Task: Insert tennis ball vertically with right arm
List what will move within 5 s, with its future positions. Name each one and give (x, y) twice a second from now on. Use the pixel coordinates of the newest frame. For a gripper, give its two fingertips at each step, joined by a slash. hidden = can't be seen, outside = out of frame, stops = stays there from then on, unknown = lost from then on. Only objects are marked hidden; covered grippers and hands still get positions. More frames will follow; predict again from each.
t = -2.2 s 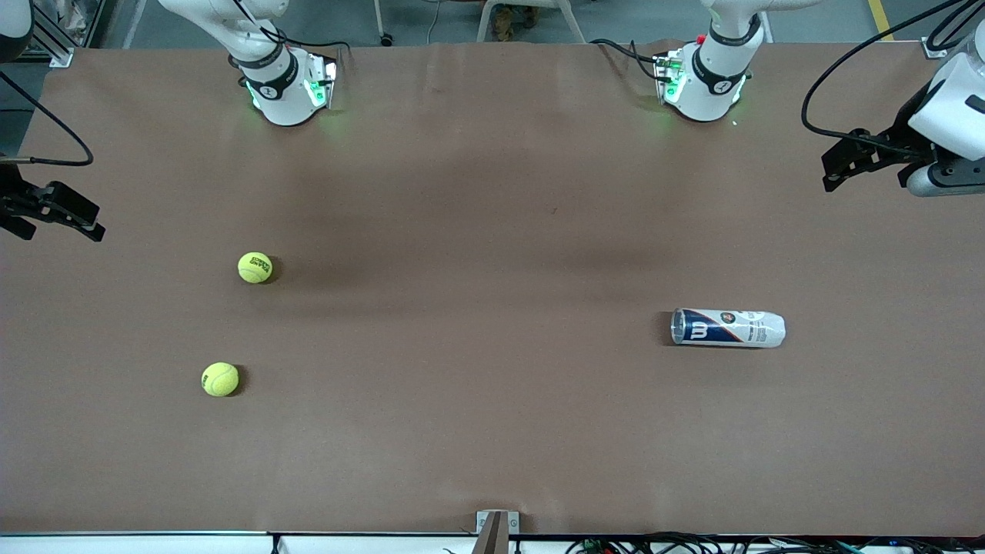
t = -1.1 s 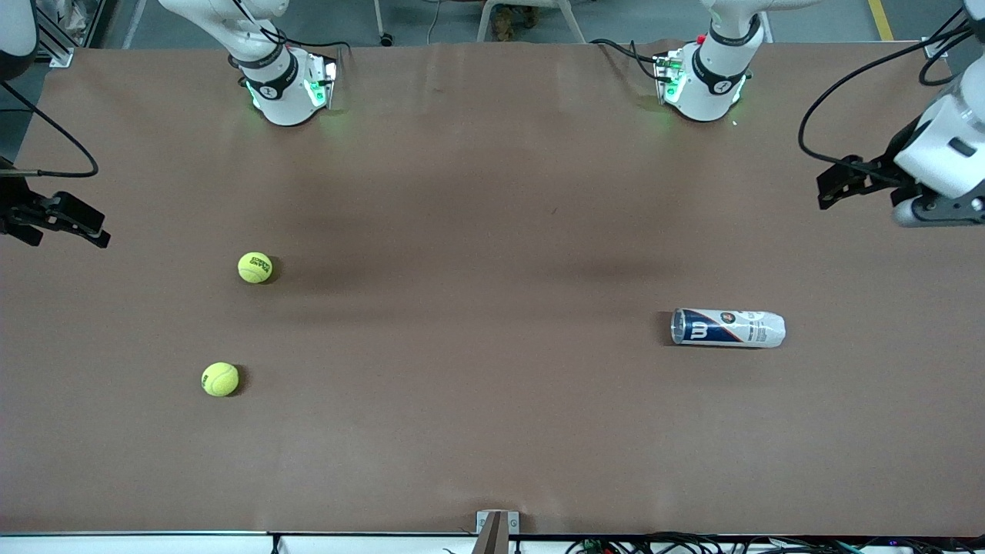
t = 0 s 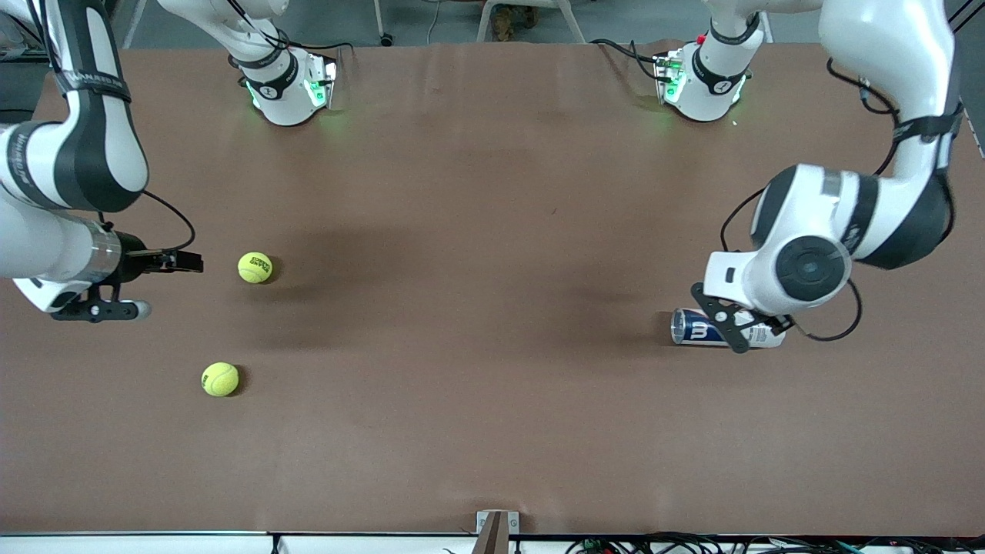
yellow tennis ball: (256, 268) (256, 268) (256, 268) (256, 268) (256, 268) (256, 268) (256, 268) (251, 267) (245, 267) (243, 268) (235, 269)
white and blue tennis ball can: (728, 328) (728, 328) (728, 328) (728, 328) (728, 328) (728, 328) (728, 328) (728, 328) (717, 327) (652, 319) (551, 308)
robot's left gripper: (731, 276)/(763, 316) (708, 290)/(724, 332) (719, 305)/(730, 347) (716, 306)/(726, 348) (717, 307)/(724, 347) (717, 306)/(725, 345) (714, 307)/(722, 344) (713, 312)/(720, 344) (714, 315)/(719, 341) (638, 301)/(643, 328) (545, 289)/(549, 318)
robot's right gripper: (150, 267)/(199, 266) (193, 267)/(236, 266) (220, 266)/(259, 266) (229, 270)/(267, 270) (231, 268)/(269, 268) (234, 266)/(270, 266) (240, 266)/(267, 266) (240, 266)/(266, 266) (230, 266)/(257, 266) stops

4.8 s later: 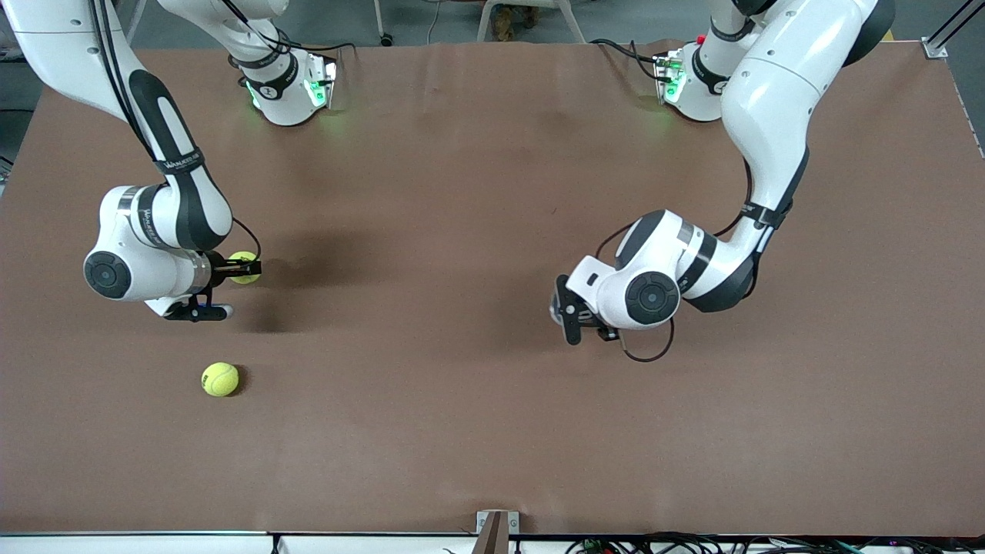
yellow tennis ball: (243, 268) (227, 271) (224, 282) (266, 292) (341, 283) (410, 287) (445, 288) (453, 287) (459, 285) (466, 297) (468, 301)
white and blue tennis ball can: (597, 311) (513, 306) (479, 305) (468, 305) stops
robot's left gripper: (590, 289)/(595, 317) (511, 296)/(513, 327) (473, 291)/(474, 322) (462, 292)/(463, 321) stops
robot's right gripper: (230, 266)/(256, 266) (209, 269)/(238, 269) (205, 282)/(232, 283) (255, 293)/(281, 291) (327, 282)/(357, 279) (408, 283)/(438, 283) (429, 289)/(458, 291) (442, 280)/(471, 283) (446, 280)/(476, 282) (435, 284)/(478, 289) (326, 321)/(369, 334)

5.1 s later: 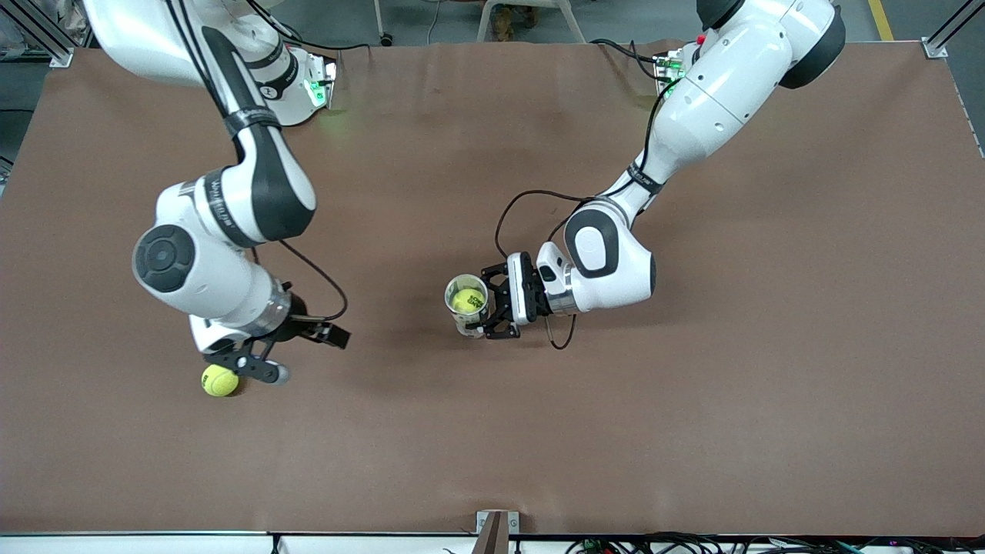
yellow tennis ball: (220, 379) (220, 379) (220, 379) (220, 379) (220, 379) (220, 379) (219, 379) (217, 380) (216, 382) (231, 375) (287, 350)
robot's right gripper: (302, 329)/(345, 342) (248, 346)/(294, 355) (197, 370)/(244, 368) (182, 375)/(228, 370) (183, 377)/(228, 374) (191, 375)/(234, 373) (194, 380)/(237, 379) (196, 380)/(238, 378) (200, 383)/(232, 380) (213, 378)/(242, 374) (274, 352)/(302, 347)

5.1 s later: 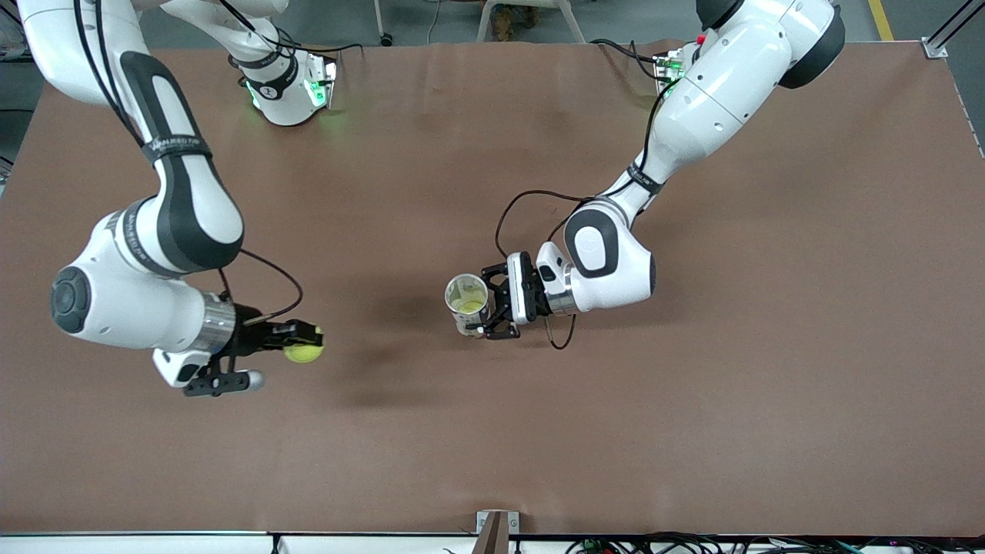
yellow tennis ball: (303, 343) (400, 300) (449, 289) (460, 285) (466, 281) (465, 286) (466, 296) stops
robot's left gripper: (463, 291)/(466, 327) (463, 291)/(466, 326) (463, 291)/(466, 327) (463, 291)/(466, 327) (463, 291)/(466, 327) (463, 290)/(466, 327) (463, 290)/(466, 327) (465, 286)/(469, 328) (488, 296)/(495, 338) (529, 310)/(539, 352) (592, 325)/(613, 366)
robot's right gripper: (292, 345)/(320, 341) (389, 300)/(417, 301) (439, 287)/(468, 291) (446, 289)/(475, 293) (452, 280)/(481, 283) (449, 282)/(478, 286) (436, 284)/(478, 290) (388, 297)/(431, 306) (246, 273)/(297, 282) (118, 272)/(174, 281) outside/(64, 255)

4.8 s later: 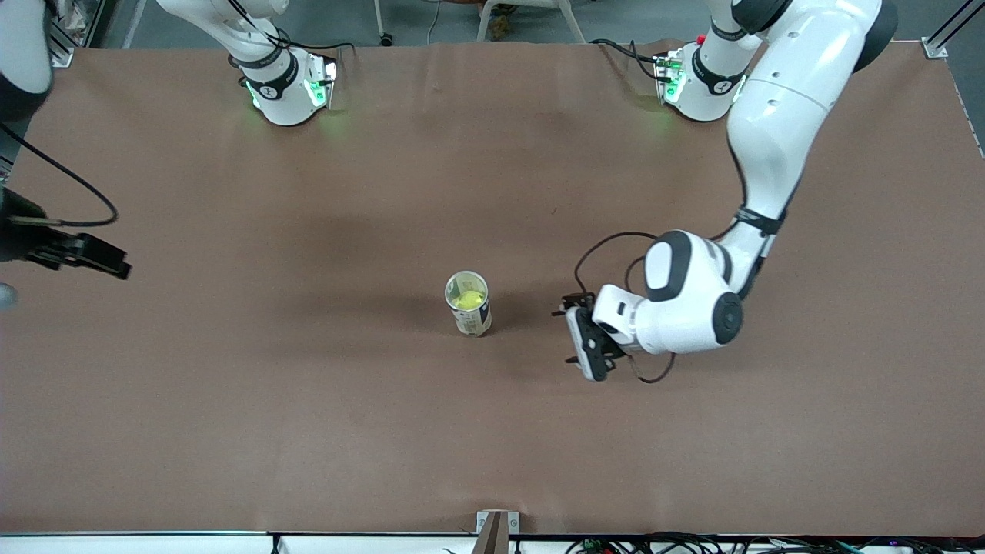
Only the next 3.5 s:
robot's left gripper: (554, 316)/(567, 358) (617, 336)/(649, 370) (680, 341)/(729, 356) (787, 261)/(849, 262) (822, 178)/(890, 173) (820, 177)/(888, 175) (828, 175)/(898, 174) (831, 175)/(901, 175)
robot's right gripper: (62, 264)/(124, 273) outside/(38, 247) outside/(49, 251) (3, 225)/(68, 229) (5, 221)/(70, 226) (7, 222)/(72, 225) (6, 222)/(72, 225) (14, 223)/(80, 226)

